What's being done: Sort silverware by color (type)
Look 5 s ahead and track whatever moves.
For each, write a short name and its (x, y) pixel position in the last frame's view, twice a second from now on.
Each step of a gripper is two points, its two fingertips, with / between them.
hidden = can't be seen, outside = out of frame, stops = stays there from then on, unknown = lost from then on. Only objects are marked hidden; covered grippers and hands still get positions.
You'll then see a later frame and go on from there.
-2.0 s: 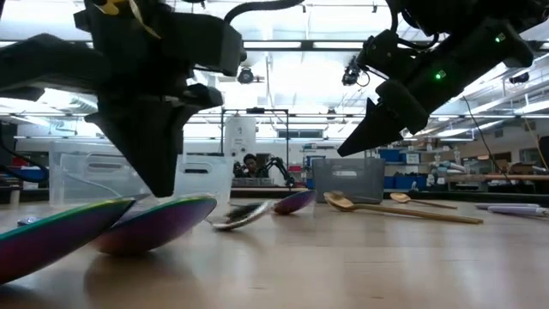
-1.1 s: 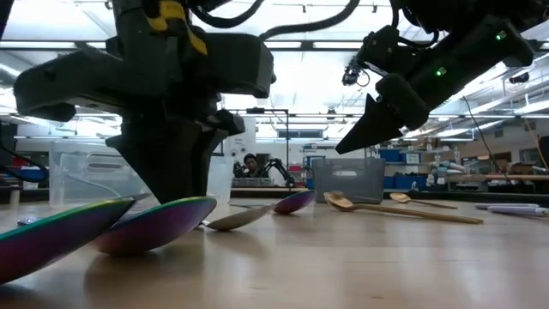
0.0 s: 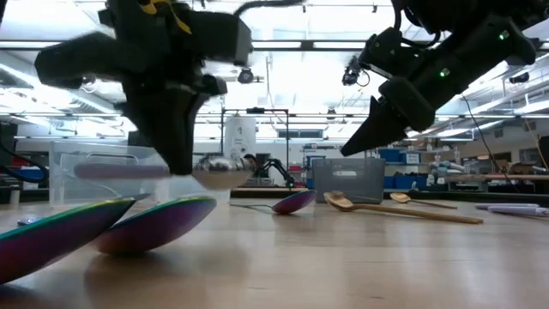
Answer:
silver spoon with lavender handle: (169, 172) (173, 123) (183, 107) (191, 120) (192, 138) (190, 152) hidden hidden hidden hidden hidden
robot's left gripper: (185, 174)/(185, 174) (191, 125)/(191, 125) (199, 109)/(199, 109) (208, 124)/(208, 124) (208, 130)/(208, 130) (200, 162)/(200, 162) (195, 170)/(195, 170) (197, 168)/(204, 167) (227, 146)/(232, 146) (257, 124)/(261, 122) (256, 108)/(254, 105)
robot's right gripper: (343, 151)/(345, 149) (351, 136)/(354, 134) (350, 134)/(354, 133) (351, 133)/(354, 132) (350, 131)/(352, 131) (349, 130)/(352, 130) (349, 129)/(352, 129) (352, 134)/(354, 135) (377, 163)/(377, 164) (381, 186)/(383, 185) (371, 163)/(376, 163)

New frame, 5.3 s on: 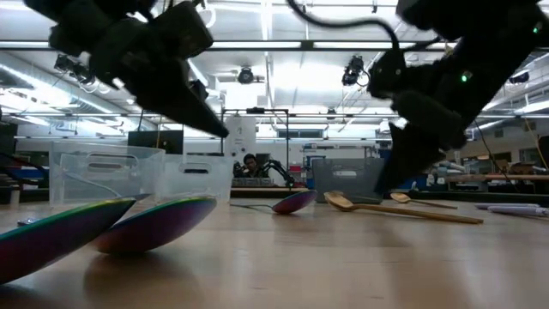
wooden spoon: (398, 211) (394, 210) (394, 210) (394, 210) (385, 211) (385, 211) (383, 211) (380, 204) (377, 186) (372, 162) (367, 134)
wooden spoon: (398, 209) (395, 209) (395, 209) (395, 209) (394, 209) (394, 209) (390, 209) (385, 209) stops
iridescent metal spoon: (281, 203) (281, 203) (281, 203) (281, 203) (281, 203) (281, 203) (281, 203) (275, 203) (262, 203) (256, 203) (256, 203)
robot's left gripper: (227, 134)/(221, 130) (229, 122)/(223, 117) (230, 120)/(224, 115) (229, 122)/(223, 117) (229, 122)/(222, 117) (229, 122)/(223, 117) (229, 122)/(223, 117) (206, 126)/(194, 120) (222, 113)/(212, 106) stops
robot's right gripper: (379, 191)/(383, 189) (379, 202)/(384, 198) (386, 206)/(390, 197) (393, 210)/(392, 201) (388, 222)/(390, 218) (376, 188)/(380, 190) (359, 215)/(365, 212) (363, 216)/(364, 216) (362, 198)/(362, 198) (356, 157)/(357, 157) (351, 132)/(352, 133)

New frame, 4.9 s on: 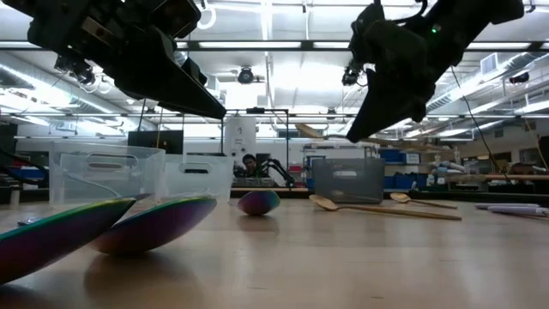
wooden spoon: (367, 140) (366, 112) (366, 84) (367, 71) (370, 71) (369, 71) (367, 88) (357, 110) (345, 142) (347, 164) (351, 178)
robot's right gripper: (352, 138)/(353, 139) (348, 110)/(348, 111) (348, 79)/(348, 80) (349, 69)/(350, 70) (356, 71)/(357, 72) (357, 68)/(357, 69) (364, 94)/(365, 94) (348, 107)/(349, 107) (338, 139)/(339, 139) (341, 163)/(341, 163) (347, 174)/(349, 174)

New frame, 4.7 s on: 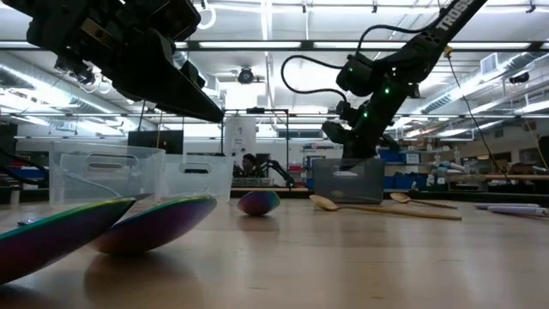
wooden spoon: (348, 172) (353, 182) (353, 189) (353, 196) (353, 196) (353, 196) (353, 196) (353, 196) (353, 196) (353, 196) (347, 196)
robot's right gripper: (343, 168)/(344, 168) (348, 176)/(352, 176) (346, 176)/(354, 177) (342, 157)/(349, 158) (348, 126)/(355, 127) (375, 137)/(382, 137) (397, 152)/(404, 151) (412, 181)/(424, 180) (408, 193)/(420, 192) (409, 204)/(421, 202) (408, 207)/(414, 207)

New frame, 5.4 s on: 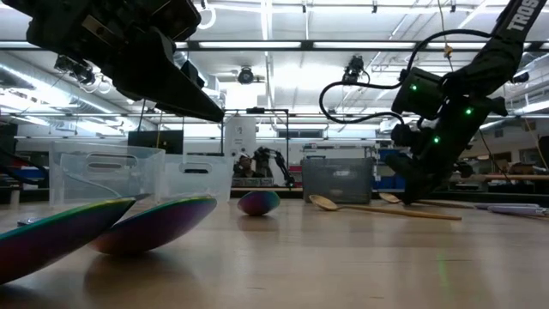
wooden spoon: (423, 203) (421, 190) (415, 173) (401, 151) (369, 128) (342, 143) (342, 155) (344, 167) (345, 181) (345, 191) (345, 191)
robot's left gripper: (221, 116)/(212, 109) (222, 115)/(214, 108) (224, 112)/(216, 105) (223, 113)/(215, 105) (223, 113)/(215, 105) (224, 112)/(216, 104) (220, 115)/(211, 107) (219, 118)/(210, 110) (219, 118)/(210, 110) (216, 129)/(209, 122) (204, 118)/(199, 110)
robot's right gripper: (411, 208)/(412, 208) (412, 198)/(413, 198) (401, 171)/(401, 171) (387, 149)/(388, 149) (354, 125)/(355, 125) (329, 136)/(330, 136) (324, 144)/(325, 145) (336, 159)/(337, 159) (337, 164)/(342, 165) (332, 135)/(340, 137) (329, 103)/(335, 107)

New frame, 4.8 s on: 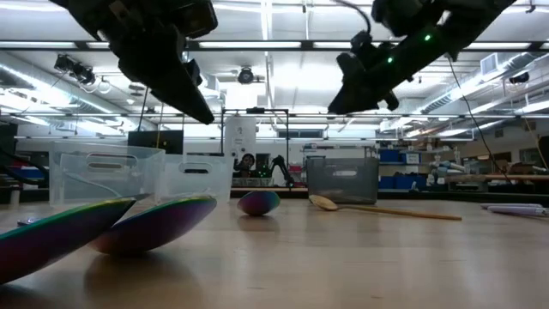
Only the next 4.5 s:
iridescent metal spoon: (136, 226) (136, 226) (136, 226) (136, 226) (136, 226) (136, 226) (136, 226) (142, 201) (149, 175) (154, 155)
robot's left gripper: (212, 120)/(206, 113) (176, 117)/(166, 104) (158, 164)/(146, 155) (121, 180)/(101, 175) (116, 191)/(95, 189) (113, 213)/(84, 215) (123, 212)/(76, 222) (112, 249)/(80, 261) (103, 242)/(98, 244) (119, 148)/(116, 148)
robot's right gripper: (330, 110)/(337, 113) (321, 107)/(327, 111) (311, 114)/(315, 120) (309, 100)/(311, 104) (306, 95)/(307, 98) (307, 101)/(309, 104) (308, 103)/(309, 106) (312, 111)/(314, 115) (309, 110)/(312, 112) (307, 107)/(309, 110)

